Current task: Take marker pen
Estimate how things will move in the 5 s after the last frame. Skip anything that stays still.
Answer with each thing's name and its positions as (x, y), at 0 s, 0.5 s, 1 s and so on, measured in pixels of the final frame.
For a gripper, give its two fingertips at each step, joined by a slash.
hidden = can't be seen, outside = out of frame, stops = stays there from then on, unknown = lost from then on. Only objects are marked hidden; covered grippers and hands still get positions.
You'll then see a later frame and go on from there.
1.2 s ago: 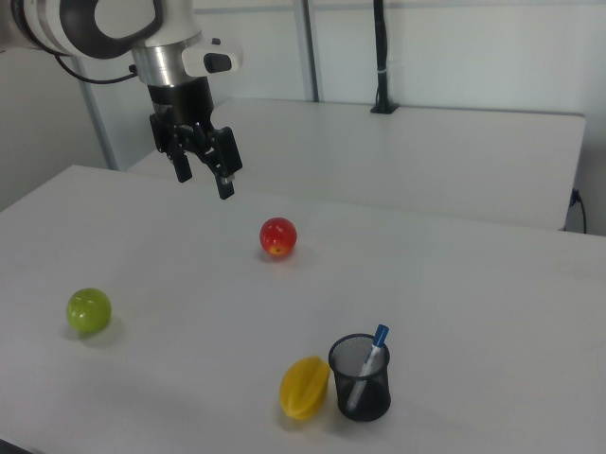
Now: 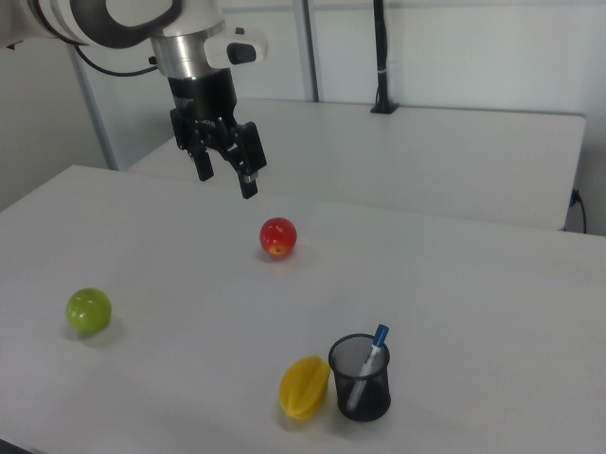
blue and white marker pen: (367, 367) (367, 367) (367, 367) (367, 367) (367, 367) (366, 366) (364, 362) (361, 359) (347, 321) (329, 274) (265, 256)
gripper: (250, 195)/(210, 179) (240, 199)/(200, 181) (247, 201)/(207, 183) (290, 220)/(251, 197) (365, 296)/(328, 267) (393, 326)/(366, 302) (389, 337)/(372, 321) (385, 332)/(378, 325) (398, 289)/(390, 284) (368, 238)/(359, 233) (281, 212)/(273, 207)

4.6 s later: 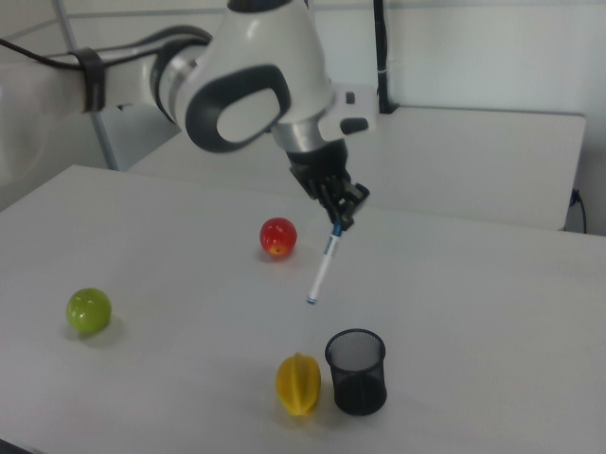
blue and white marker pen: (325, 262) (244, 254) (203, 268) (191, 298) (179, 328) (180, 346) (187, 355) stops
gripper: (349, 226)/(341, 222) (261, 212)/(253, 207) (213, 241)/(205, 238) (200, 281)/(192, 279) (195, 302)/(186, 301) (199, 315)/(189, 313) (209, 313)/(183, 310) (226, 257)/(187, 250) (232, 225)/(194, 215) stops

